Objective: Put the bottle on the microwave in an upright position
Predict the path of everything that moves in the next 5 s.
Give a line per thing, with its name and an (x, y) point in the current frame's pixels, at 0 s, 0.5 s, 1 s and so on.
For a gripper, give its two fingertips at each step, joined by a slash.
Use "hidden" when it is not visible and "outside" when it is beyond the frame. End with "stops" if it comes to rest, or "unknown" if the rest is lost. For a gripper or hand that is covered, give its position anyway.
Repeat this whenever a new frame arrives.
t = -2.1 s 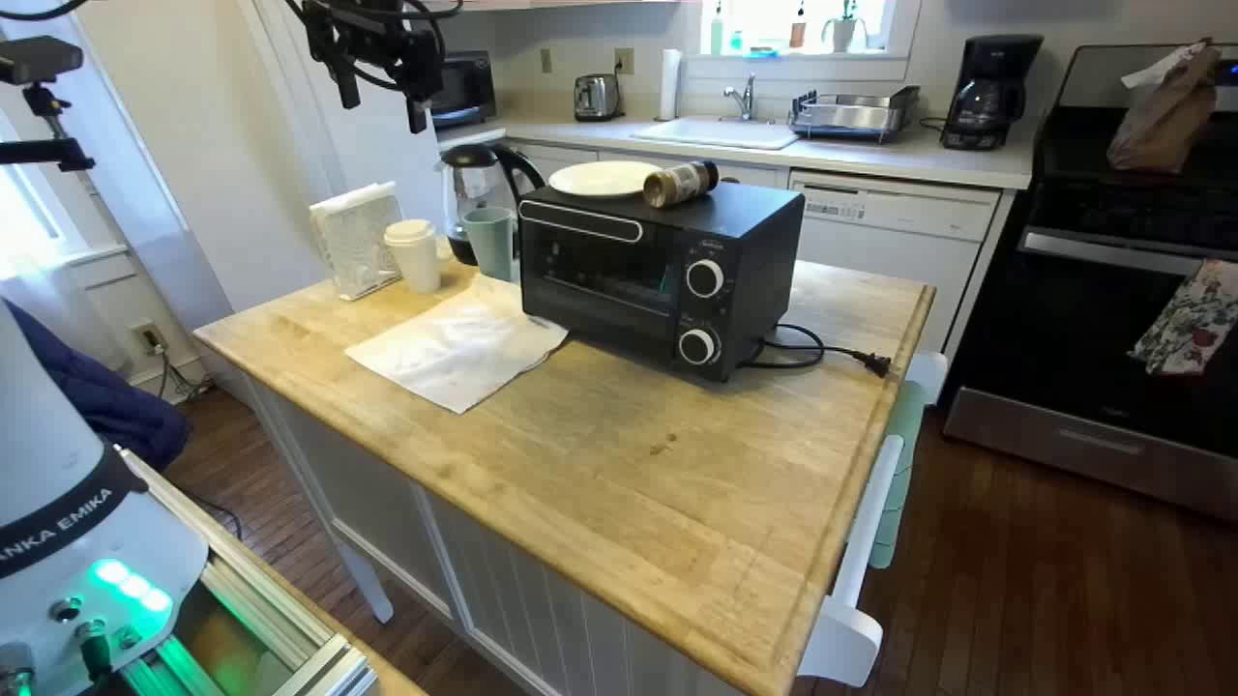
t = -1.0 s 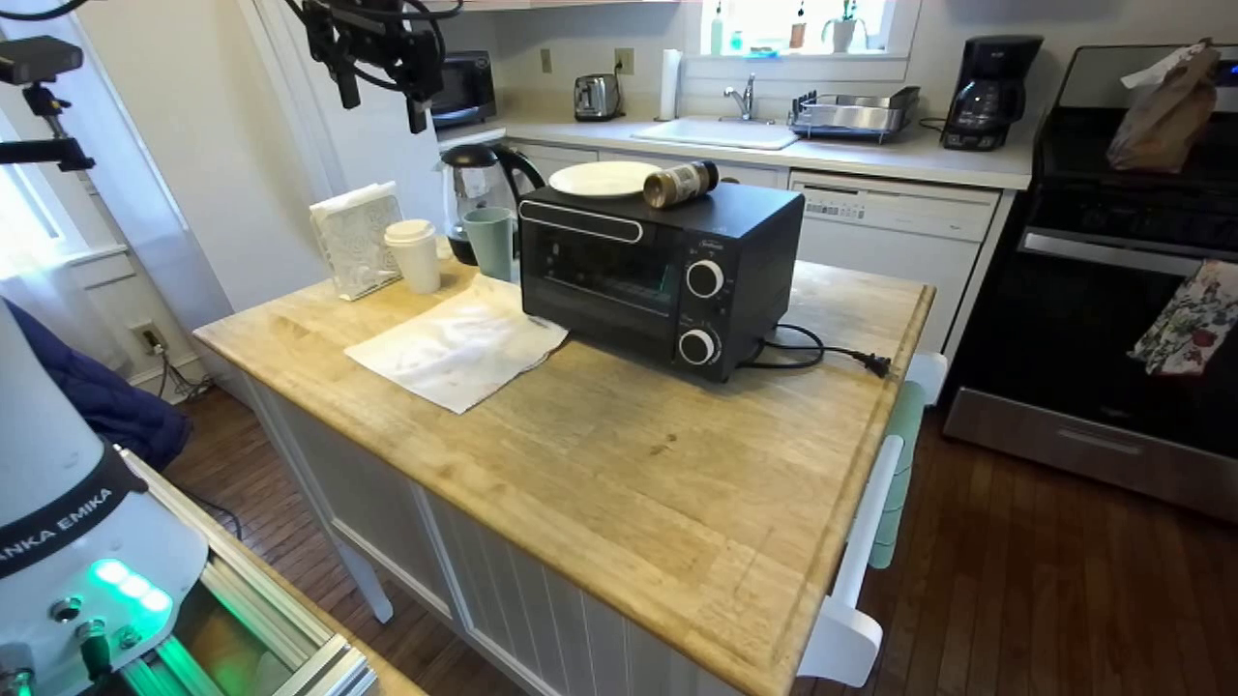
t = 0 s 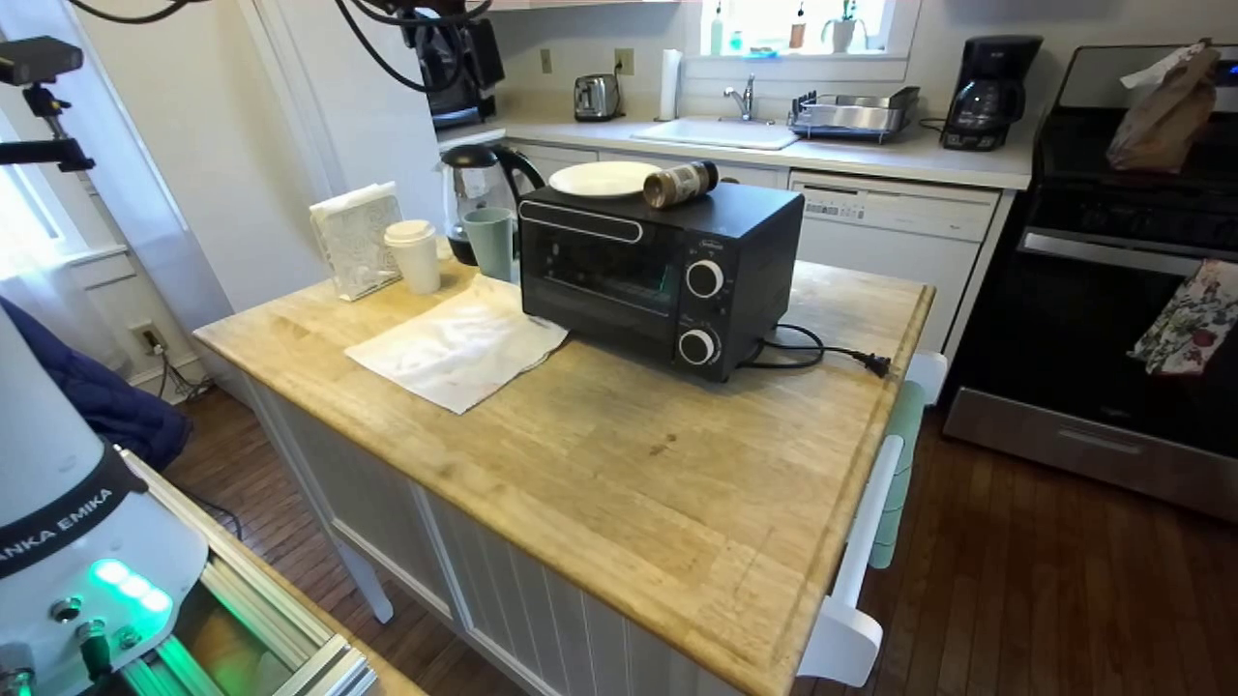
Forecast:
spice bottle with black cap: (681, 184) (681, 184) (681, 184) (681, 184) (681, 184) (681, 184) (681, 184) (681, 184) (681, 184) (685, 185) (710, 178)
gripper: (487, 115)/(443, 90) (572, 90)/(533, 70) (624, 109)/(584, 90) (631, 133)/(593, 114) (680, 133)/(641, 116) (694, 138)/(653, 124) (709, 157)/(669, 143) (719, 174)/(679, 159) (718, 183)/(678, 168) (711, 194)/(684, 182) (724, 187)/(708, 177)

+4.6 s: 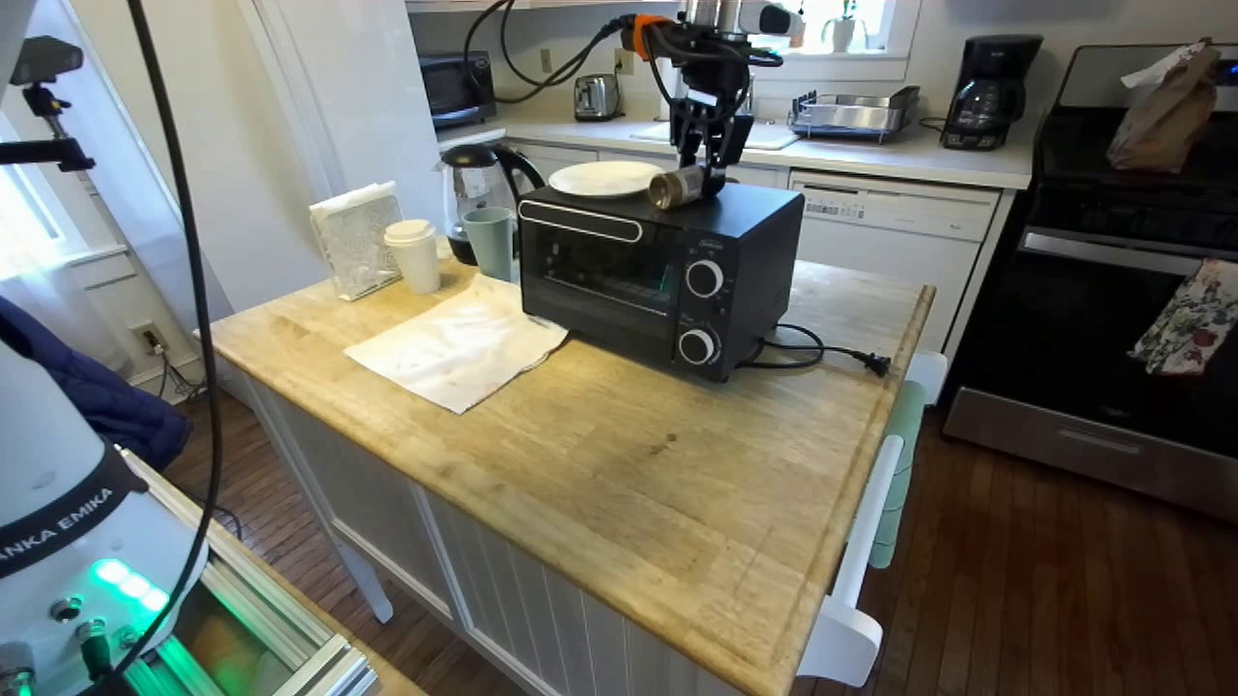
spice bottle with black cap: (687, 186) (716, 177) (743, 156) (770, 134) (776, 135) (776, 143) (776, 150) (769, 154) stops
gripper: (709, 194)/(686, 184) (733, 185)/(718, 175) (786, 147)/(771, 134) (799, 125)/(787, 108) (791, 141)/(780, 121) (804, 145)/(793, 125) (798, 145)/(787, 127) (779, 155)/(769, 137) stops

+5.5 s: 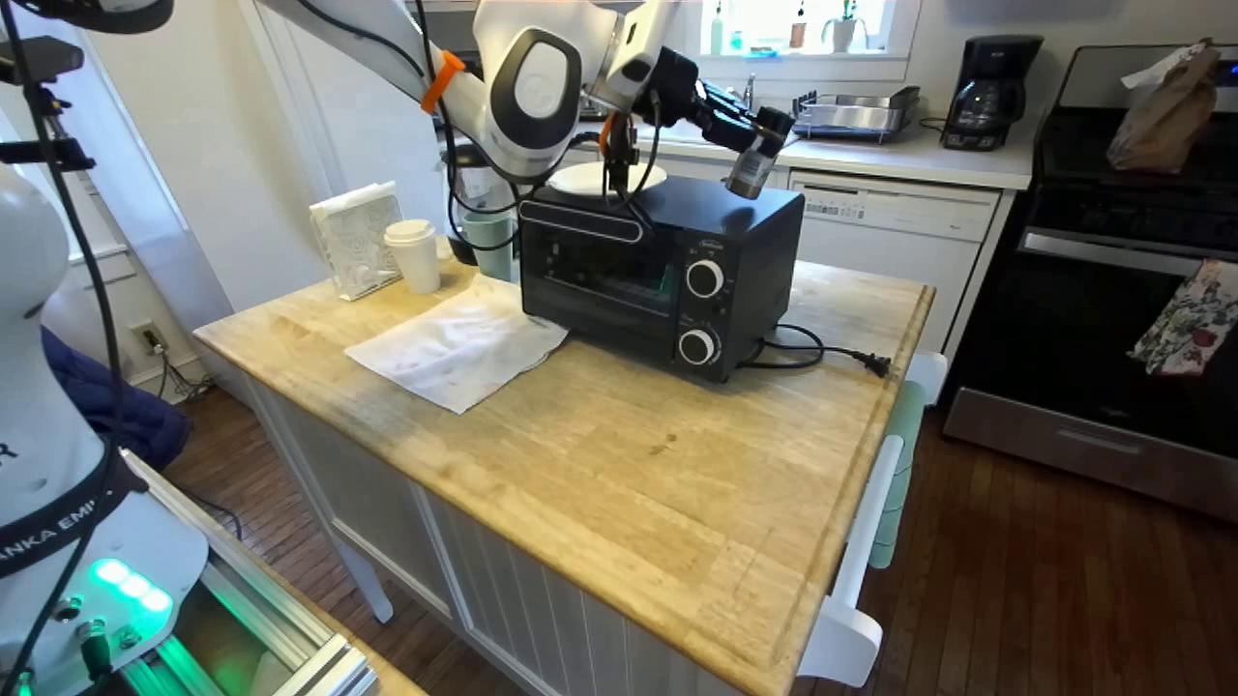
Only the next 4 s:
gripper: (772, 145)/(763, 130) (766, 151)/(759, 136) (765, 150)/(758, 136) (763, 154)/(756, 136) (758, 159)/(751, 135) (765, 141)/(757, 118) (776, 115)/(763, 97) (768, 103)/(753, 89) (757, 100)/(738, 92)

